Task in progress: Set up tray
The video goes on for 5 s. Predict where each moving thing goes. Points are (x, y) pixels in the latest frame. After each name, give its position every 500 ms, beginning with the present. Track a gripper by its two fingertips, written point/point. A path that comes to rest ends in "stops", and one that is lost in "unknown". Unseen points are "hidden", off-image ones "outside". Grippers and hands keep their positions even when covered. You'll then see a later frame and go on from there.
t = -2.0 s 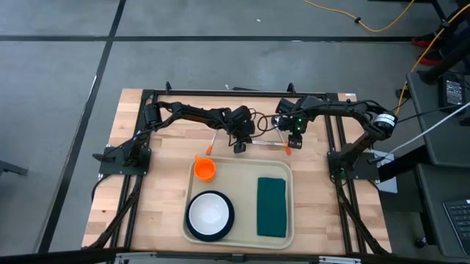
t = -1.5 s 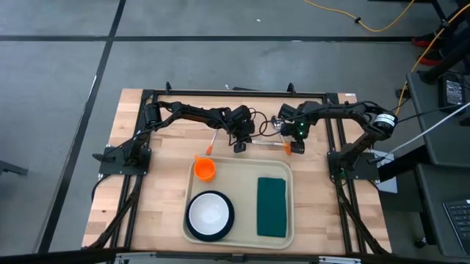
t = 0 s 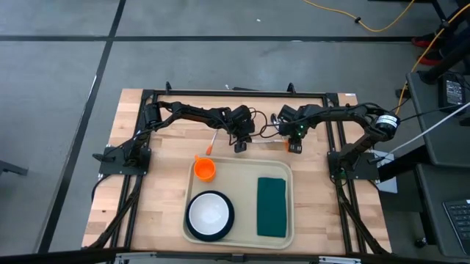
knife with orange handle: (265, 142) (270, 135) (276, 129) (281, 121) (285, 121) (281, 155) (270, 178) (266, 197) (279, 198) (280, 201) (272, 199)
robot's left gripper: (251, 141)/(251, 141) (251, 140)/(251, 140) (248, 142)/(248, 142) (247, 123)/(247, 126) (228, 86)/(228, 89) (191, 63)/(192, 66) (195, 75)/(196, 77) (195, 84)/(196, 86) (194, 86)/(195, 87) stops
robot's right gripper: (292, 146)/(293, 142) (293, 146)/(293, 142) (292, 145)/(292, 141) (288, 139)/(289, 136) (297, 139)/(300, 137) (283, 174)/(287, 173) (262, 215)/(267, 215) (265, 219)/(270, 218) (289, 221)/(294, 220) (277, 222)/(281, 221) (274, 223)/(279, 223)

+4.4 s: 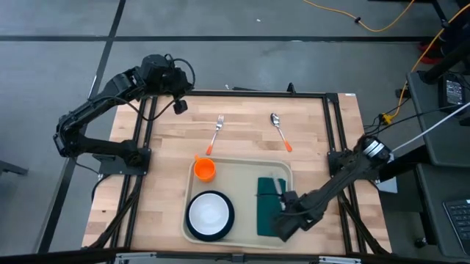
knife with orange handle: (283, 201) (272, 200) (278, 195) (285, 189) (278, 197) (275, 205) (275, 209) (274, 206) (274, 203) (275, 201) (280, 207)
robot's left gripper: (194, 86)/(195, 87) (191, 87)/(192, 88) (194, 86)/(194, 87) (191, 94)/(191, 95) (189, 96)/(189, 97) (190, 97)/(190, 98) (191, 97)/(191, 98) (193, 99)/(193, 100) stops
robot's right gripper: (285, 221)/(290, 220) (272, 223)/(276, 223) (290, 195)/(295, 194) (300, 198)/(304, 197) (279, 218)/(284, 217) (283, 225)/(287, 224) (281, 233)/(285, 232) (274, 227)/(279, 226) (264, 215)/(269, 215) (275, 217)/(280, 217) (285, 228)/(290, 227)

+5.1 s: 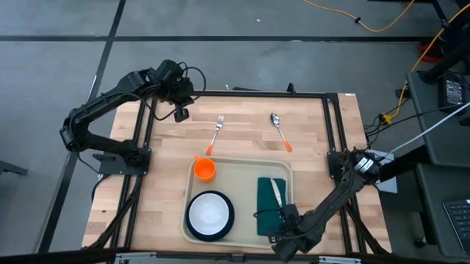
knife with orange handle: (282, 209) (278, 192) (273, 175) (263, 156) (258, 132) (260, 119) (256, 119) stops
robot's left gripper: (194, 101)/(194, 102) (200, 111)/(200, 112) (234, 142)/(233, 143) (247, 156)/(245, 160) (262, 144)/(260, 149) (262, 134)/(260, 140) (262, 123)/(261, 129) (256, 123)/(255, 129) (254, 122)/(254, 129) (260, 116)/(260, 123) (260, 125)/(260, 125)
robot's right gripper: (284, 230)/(289, 229) (278, 234)/(283, 233) (275, 197)/(280, 195) (264, 174)/(269, 173) (259, 151)/(264, 150) (262, 140)/(267, 138) stops

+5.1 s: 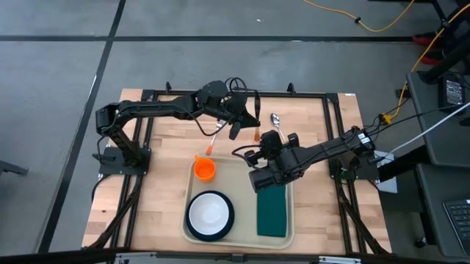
knife with orange handle: (257, 116) (252, 115) (254, 143) (266, 170) (284, 179) (287, 210) (283, 210) (282, 207) (281, 204) (282, 204) (282, 208)
robot's left gripper: (260, 125)/(260, 125) (256, 118)/(256, 119) (256, 150)/(256, 151) (267, 179)/(267, 179) (287, 186)/(287, 186) (290, 218)/(290, 218) (285, 218)/(285, 218) (284, 212)/(284, 212) (282, 210)/(282, 210) (285, 211)/(285, 211) (283, 215)/(283, 215)
robot's right gripper: (264, 136)/(264, 136) (262, 143)/(263, 143) (285, 139)/(286, 138) (305, 126)/(305, 126) (305, 128)/(305, 128) (307, 127)/(308, 126) stops

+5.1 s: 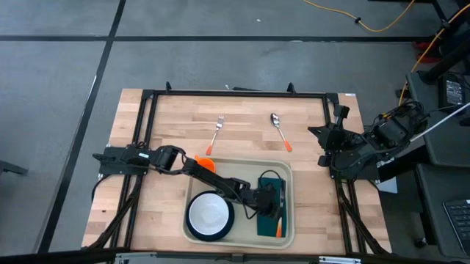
robot's left gripper: (283, 215)/(283, 215) (282, 213)/(283, 214) (282, 212)/(284, 213) (280, 213)/(283, 214) (279, 213)/(282, 214) (279, 214)/(281, 215) (278, 212)/(281, 213) (279, 211)/(281, 212) (282, 208)/(285, 210) (286, 191)/(287, 194) (257, 151)/(258, 154)
robot's right gripper: (309, 129)/(309, 128) (309, 129)/(309, 128) (309, 129)/(309, 128) (309, 129)/(309, 128) (309, 129)/(309, 128) (309, 129)/(309, 128) (309, 129)/(309, 128) (309, 129)/(309, 128) (309, 129)/(309, 128) (308, 128)/(309, 126) (281, 130)/(285, 124)

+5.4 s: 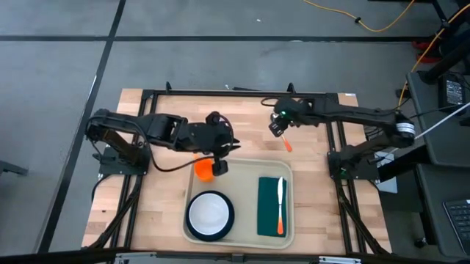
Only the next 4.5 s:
spoon with orange handle: (281, 133) (281, 133) (281, 133) (279, 134) (277, 141) (275, 162) (271, 189) (271, 202) (272, 204) (272, 206)
robot's left gripper: (240, 142)/(240, 146) (233, 110)/(234, 113) (227, 104)/(228, 107) (224, 106)/(225, 110) (217, 108)/(218, 112) (188, 72)/(190, 75) (170, 65)/(172, 68) (177, 73)/(178, 77) stops
robot's right gripper: (276, 120)/(283, 115) (279, 123)/(285, 118) (276, 132)/(282, 127) (276, 136)/(281, 131) (276, 138)/(277, 138) (269, 149)/(270, 148) (264, 181)/(265, 181) (270, 199)/(270, 199) stops

